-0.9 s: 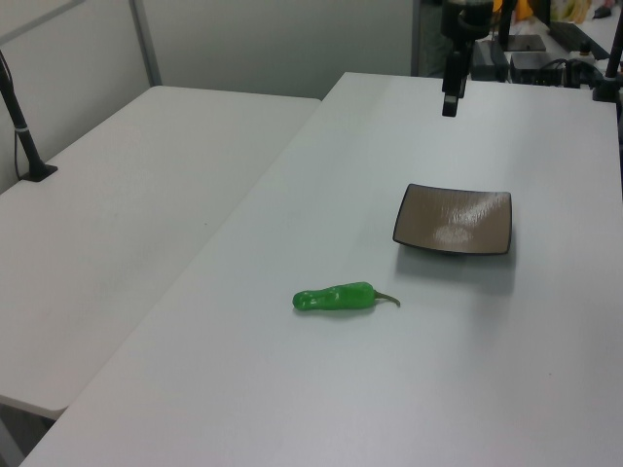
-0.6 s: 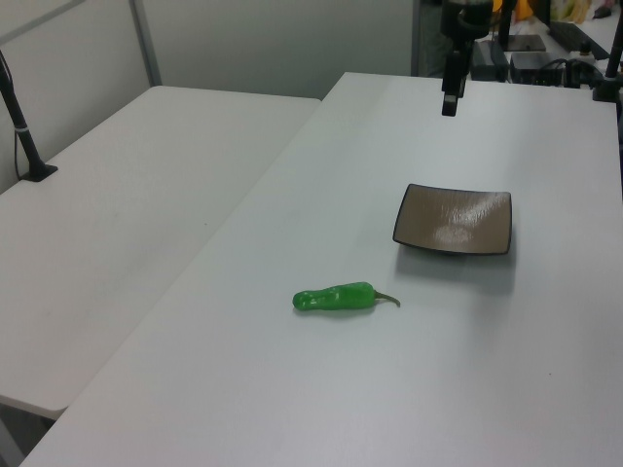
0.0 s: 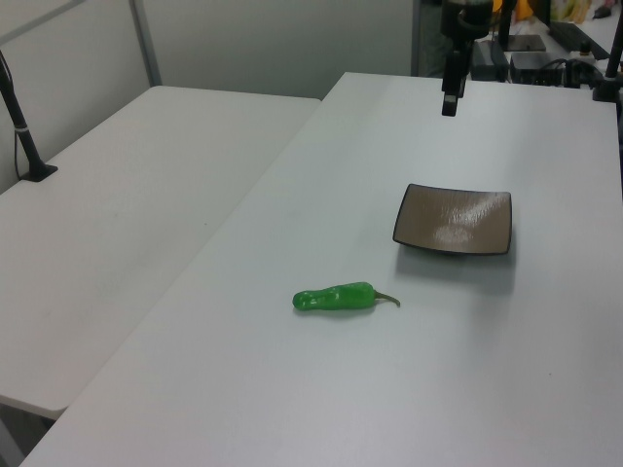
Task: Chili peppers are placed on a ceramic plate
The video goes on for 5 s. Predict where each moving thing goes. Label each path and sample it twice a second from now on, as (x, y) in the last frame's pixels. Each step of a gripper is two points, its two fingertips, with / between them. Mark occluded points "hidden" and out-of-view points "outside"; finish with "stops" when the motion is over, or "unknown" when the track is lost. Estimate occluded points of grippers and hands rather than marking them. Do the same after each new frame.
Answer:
green chili pepper: (341, 297) (341, 297) (341, 297) (341, 297) (341, 297) (341, 297) (341, 297) (341, 297) (339, 296) (359, 243) (402, 189)
gripper: (451, 107)/(445, 125) (450, 110)/(444, 128) (422, 125)/(415, 144) (382, 168)/(376, 191) (364, 210)/(360, 236) (350, 261)/(349, 291) (341, 284)/(340, 316) (340, 302)/(341, 330) (339, 310)/(339, 326) (341, 283)/(342, 298) (402, 196)/(403, 209)

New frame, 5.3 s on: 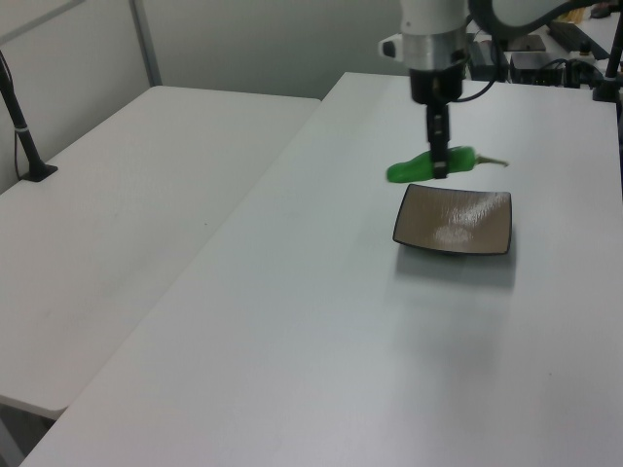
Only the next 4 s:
green chili pepper: (437, 164) (461, 169) (460, 183) (449, 199) (447, 209) (447, 215) stops
gripper: (438, 176)/(440, 189) (477, 167)/(478, 178) (461, 197)/(461, 208) (446, 206)/(445, 218) (446, 197)/(444, 219) (439, 159)/(435, 181) (454, 102)/(446, 122) (462, 92)/(457, 112) (440, 89)/(435, 109)

